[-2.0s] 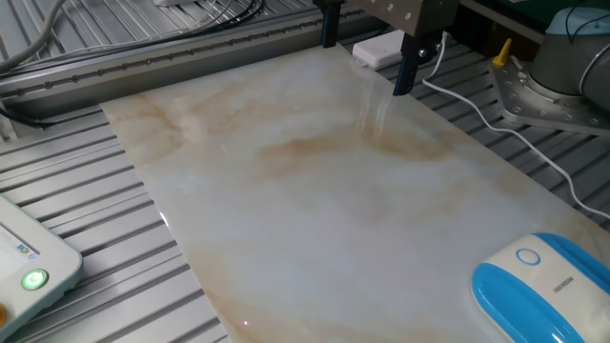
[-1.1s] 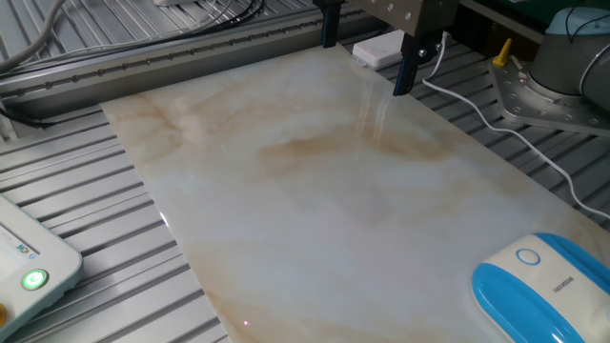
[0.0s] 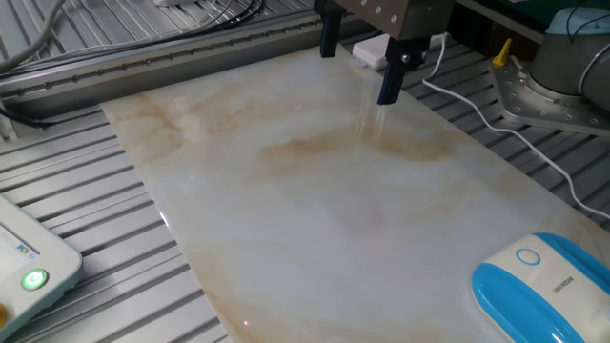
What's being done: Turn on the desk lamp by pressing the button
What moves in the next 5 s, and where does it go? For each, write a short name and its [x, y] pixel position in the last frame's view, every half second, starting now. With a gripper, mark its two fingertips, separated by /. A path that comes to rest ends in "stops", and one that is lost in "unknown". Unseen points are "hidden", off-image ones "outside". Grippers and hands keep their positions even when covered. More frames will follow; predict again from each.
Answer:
gripper: [360, 74]/[356, 71] [358, 76]/[354, 73] [361, 78]/[357, 75] [362, 77]/[358, 74] [356, 71]/[353, 68] [354, 65]/[351, 62] [356, 63]/[353, 60] [354, 64]/[351, 61] [352, 65]/[349, 62] [374, 61]/[371, 58] [367, 67]/[364, 64]

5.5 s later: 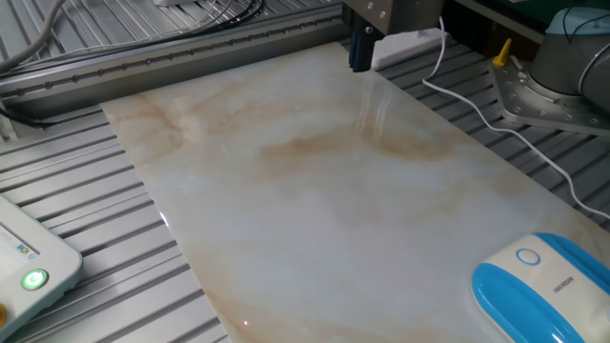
gripper: [364, 64]/[361, 61] [368, 58]/[364, 55] [384, 51]/[380, 48] [415, 49]/[410, 46] [442, 62]/[437, 60] [461, 83]/[455, 81] [462, 92]/[456, 90] [452, 95]/[446, 93] [478, 100]/[472, 100] [491, 107]/[485, 107] [506, 119]/[501, 120]

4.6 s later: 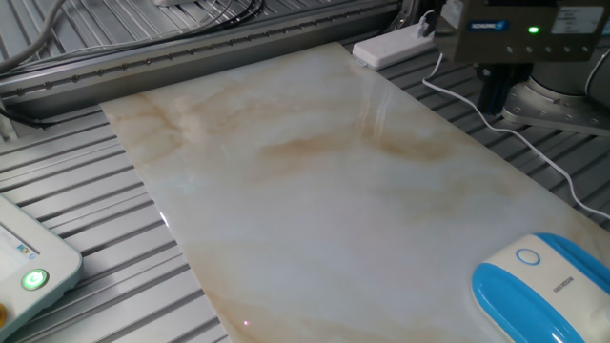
gripper: [494, 109]/[488, 110] [507, 121]/[501, 121] [506, 123]/[501, 124] [493, 115]/[488, 116] [495, 111]/[490, 112] [499, 105]/[494, 107] [500, 104]/[496, 106] [506, 106]/[502, 108] [542, 130]/[538, 132] [564, 155]/[559, 157] [571, 172]/[566, 174]

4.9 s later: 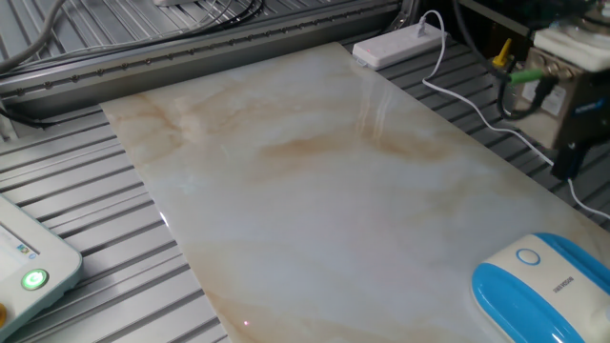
gripper: [571, 170]/[566, 171] [563, 187]/[558, 189] [548, 194]/[544, 196] [545, 203]/[541, 205] [544, 219]/[540, 221] [542, 236]/[538, 237] [538, 239]/[534, 241] [537, 243]/[533, 245] [536, 247]/[532, 248] [532, 246]/[528, 248] [530, 246]/[527, 248]

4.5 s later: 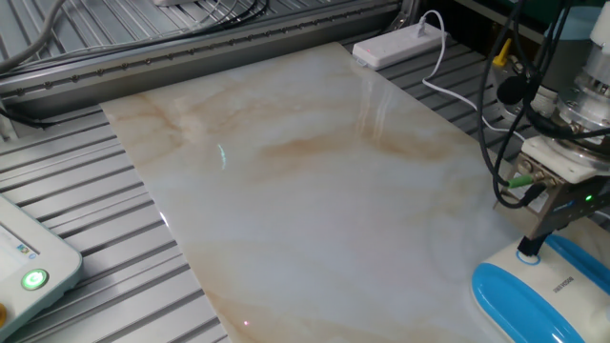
gripper: [532, 246]/[528, 248] [531, 247]/[527, 249] [521, 238]/[517, 239] [521, 234]/[517, 235] [533, 238]/[529, 239] [544, 245]/[540, 246] [543, 249]/[539, 250] [539, 251]/[535, 252] [536, 252]/[532, 253] stops

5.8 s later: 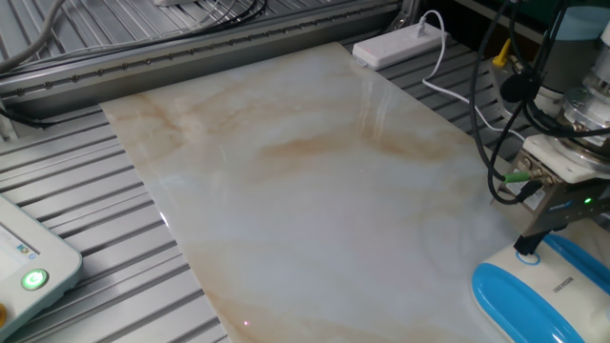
gripper: [528, 245]/[524, 247] [530, 246]/[526, 247] [533, 248]/[529, 250] [522, 243]/[519, 245] [524, 232]/[521, 234] [533, 232]/[530, 233] [533, 238]/[530, 240] [534, 245]/[531, 247] [530, 252]/[527, 254] [526, 240]/[523, 241] [532, 230]/[528, 232]

